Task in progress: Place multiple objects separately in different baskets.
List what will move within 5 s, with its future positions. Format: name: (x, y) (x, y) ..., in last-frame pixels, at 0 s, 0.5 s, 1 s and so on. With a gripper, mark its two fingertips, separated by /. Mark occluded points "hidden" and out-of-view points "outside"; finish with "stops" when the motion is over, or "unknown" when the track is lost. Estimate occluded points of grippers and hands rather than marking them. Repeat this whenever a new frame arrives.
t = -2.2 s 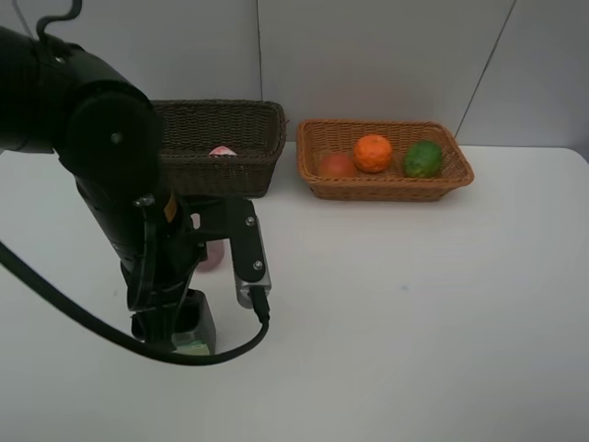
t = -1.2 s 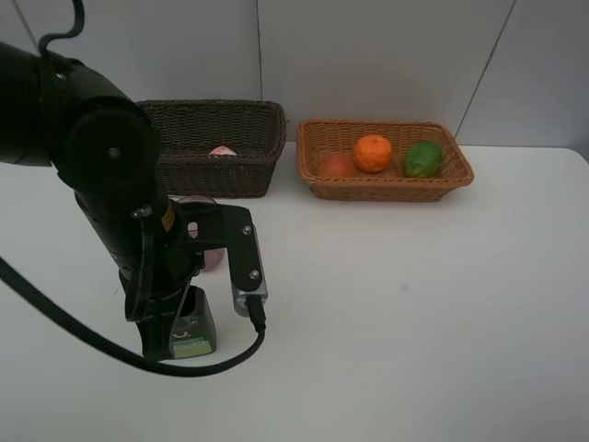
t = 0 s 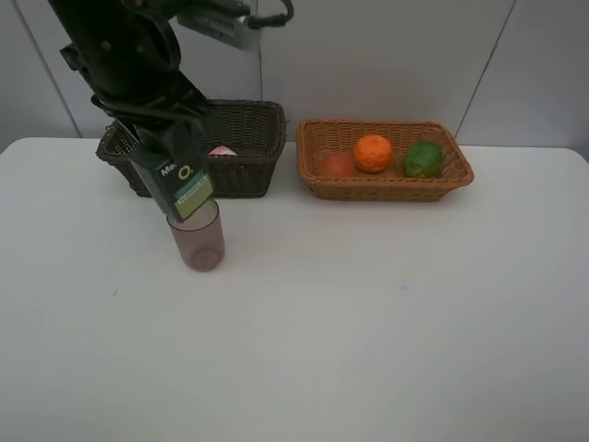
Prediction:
dark green pump bottle: (170, 172) (128, 108) (148, 126) (157, 133) stops
translucent pink cup: (196, 233) (196, 233) (196, 233) (196, 233) (196, 233) (196, 233) (196, 233) (196, 233) (196, 233) (196, 230) (193, 217)
black robot gripper: (150, 141)/(178, 138) (108, 87)/(131, 83) (132, 117)/(154, 114) (141, 124)/(164, 121) (126, 138)/(169, 142) (111, 151)/(174, 163) (114, 191)/(176, 198) (129, 208)/(189, 218) (146, 222)/(195, 229) (163, 225)/(187, 226) (169, 212)/(179, 211)

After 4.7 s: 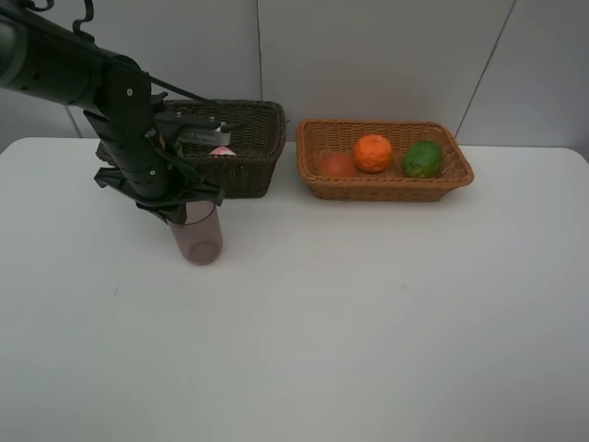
translucent pink cup: (195, 227) (191, 209) (194, 184) (215, 142) (237, 99) (247, 120) (249, 133) (250, 147) stops
black robot gripper: (171, 224)/(181, 223) (167, 203)/(177, 202) (170, 179)/(180, 178) (195, 143)/(204, 139) (221, 108)/(228, 100) (223, 118)/(239, 113) (207, 114)/(239, 113) (192, 111)/(239, 113) outside outside outside

